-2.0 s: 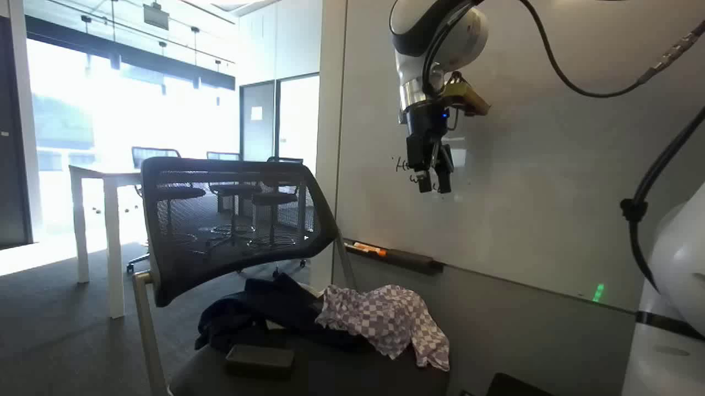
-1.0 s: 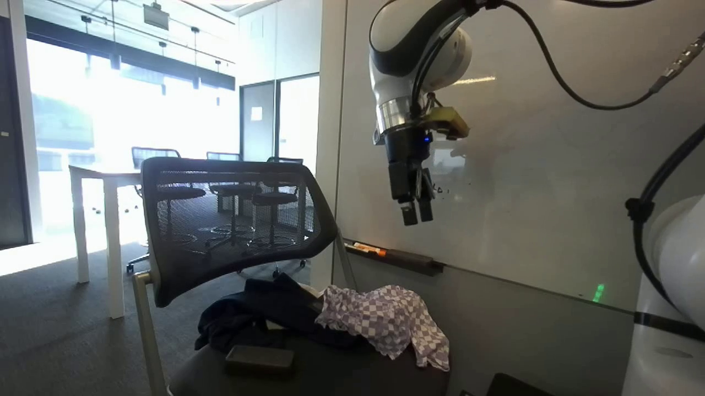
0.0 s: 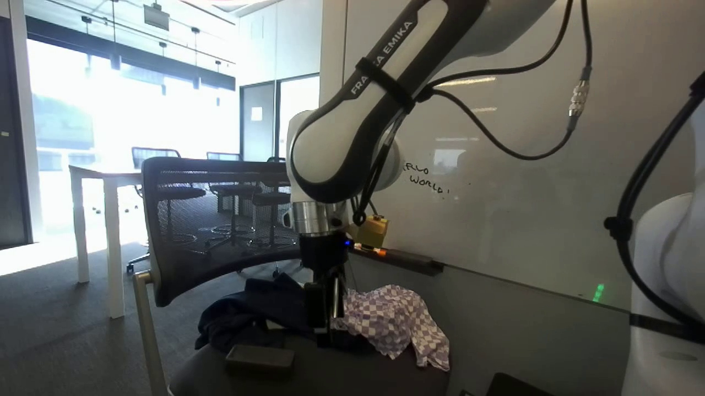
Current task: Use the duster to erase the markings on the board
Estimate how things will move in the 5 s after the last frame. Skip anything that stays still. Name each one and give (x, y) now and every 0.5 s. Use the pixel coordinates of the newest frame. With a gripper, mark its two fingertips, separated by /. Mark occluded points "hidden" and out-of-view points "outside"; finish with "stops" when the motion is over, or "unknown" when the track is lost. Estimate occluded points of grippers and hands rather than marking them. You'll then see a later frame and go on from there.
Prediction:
dark grey duster: (260, 361) (260, 361) (260, 361) (260, 361) (260, 361) (260, 361) (260, 361) (261, 360) (259, 355) (264, 321) (290, 290)
gripper: (339, 316)/(327, 344) (299, 327)/(285, 355) (295, 333)/(282, 361) (286, 336)/(279, 369) (279, 335)/(276, 369) (284, 340)/(282, 375) (275, 339)/(271, 374) (272, 340)/(265, 373) (270, 350)/(264, 371) (274, 317)/(269, 336) (298, 287)/(294, 303)

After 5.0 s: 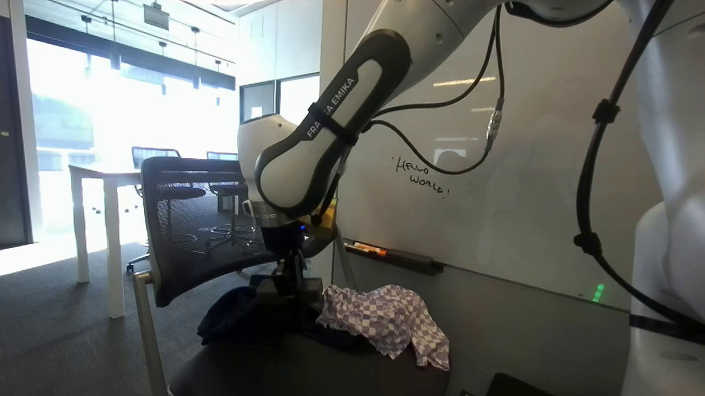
dark grey duster: (290, 290) (325, 329) (338, 370) (337, 372) (337, 372) (337, 372) (337, 372) (337, 372) (335, 378) (336, 330) (339, 250)
dark navy garment: (275, 312) (280, 318) (282, 325) stops
gripper: (298, 287)/(294, 303) (338, 313)/(333, 329) (358, 327)/(350, 355) (364, 335)/(355, 362) (341, 352)/(333, 382) (341, 345)/(335, 375) (345, 349)/(340, 379) (350, 360)/(346, 386) (349, 365)/(347, 384) (349, 323)/(345, 338) (349, 239)/(346, 252)

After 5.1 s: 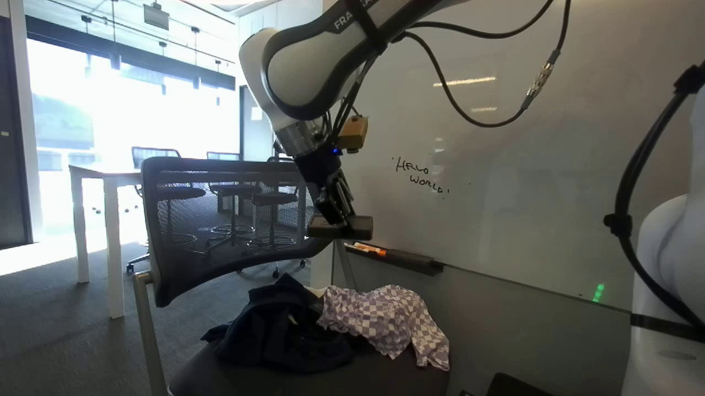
dark grey duster: (340, 228) (357, 199) (373, 171) (389, 150) (399, 158) (403, 161) (406, 162) (410, 167) (416, 174) hidden hidden
gripper: (352, 219)/(350, 233) (359, 169)/(359, 185) (375, 141)/(373, 159) (395, 141)/(389, 160) (404, 151)/(398, 169) (400, 154)/(395, 172) (408, 154)/(403, 171) (409, 154)/(404, 171) (417, 165)/(412, 182) (419, 171)/(414, 188) (428, 176)/(422, 193)

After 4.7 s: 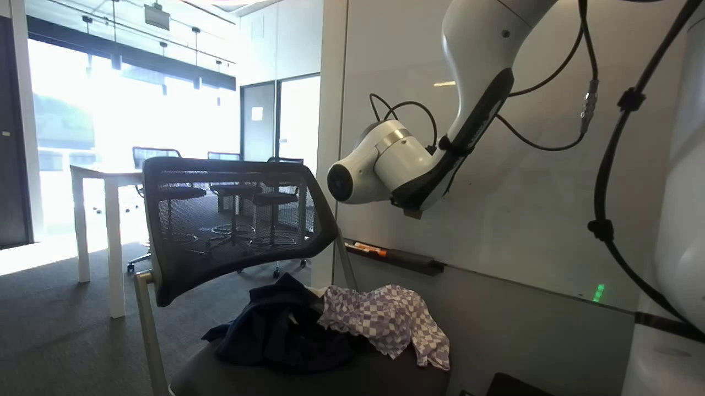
dark grey duster: hidden hidden hidden (405, 172) (404, 169) (405, 166) (404, 192) (396, 222) (367, 236) (358, 274) (361, 328)
gripper: (420, 171)/(415, 188) (434, 179)/(428, 196) (438, 181)/(431, 197) (415, 167)/(408, 183) (403, 158)/(396, 173) (409, 157)/(401, 172) (420, 182)/(413, 198) (402, 212)/(394, 228) (372, 214)/(361, 230) (368, 282)/(358, 299) (381, 356)/(377, 376)

